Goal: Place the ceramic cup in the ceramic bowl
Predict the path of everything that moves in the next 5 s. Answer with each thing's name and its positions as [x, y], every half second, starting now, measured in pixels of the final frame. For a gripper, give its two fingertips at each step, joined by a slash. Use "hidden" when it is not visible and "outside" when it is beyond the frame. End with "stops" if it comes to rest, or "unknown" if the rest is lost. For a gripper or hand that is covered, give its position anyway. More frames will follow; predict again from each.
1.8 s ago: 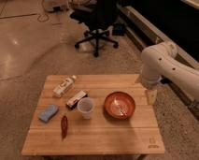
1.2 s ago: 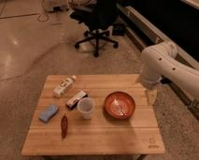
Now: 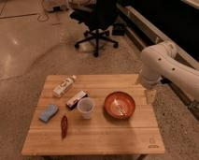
robot's right gripper: [145, 101]/[135, 87] [144, 99]/[137, 90] [144, 99]/[137, 90] [140, 101]/[133, 91] [142, 101]/[134, 91] [141, 101]/[133, 91] [143, 101]/[135, 91] [139, 103]/[131, 93] [135, 102]/[127, 93] [137, 102]/[129, 93] [127, 104]/[120, 95]

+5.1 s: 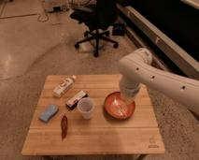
robot's right gripper: [127, 106]/[119, 96] [132, 105]/[123, 96] [122, 107]/[114, 97] [125, 107]/[116, 98] [116, 106]/[107, 98] [114, 104]/[105, 96] [109, 105]/[100, 97] [111, 105]/[102, 97] [110, 106]/[101, 98] [107, 105]/[98, 98] [106, 105]/[97, 97]

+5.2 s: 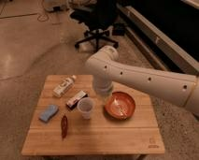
robot's right gripper: [105, 106]/[96, 98] [107, 105]/[97, 97] [103, 105]/[93, 97] [103, 104]/[94, 96] [105, 103]/[96, 95] [105, 101]/[96, 93] [105, 103]/[97, 94] [106, 102]/[98, 93] [113, 102]/[104, 94] [108, 103]/[100, 95] [106, 105]/[98, 97]

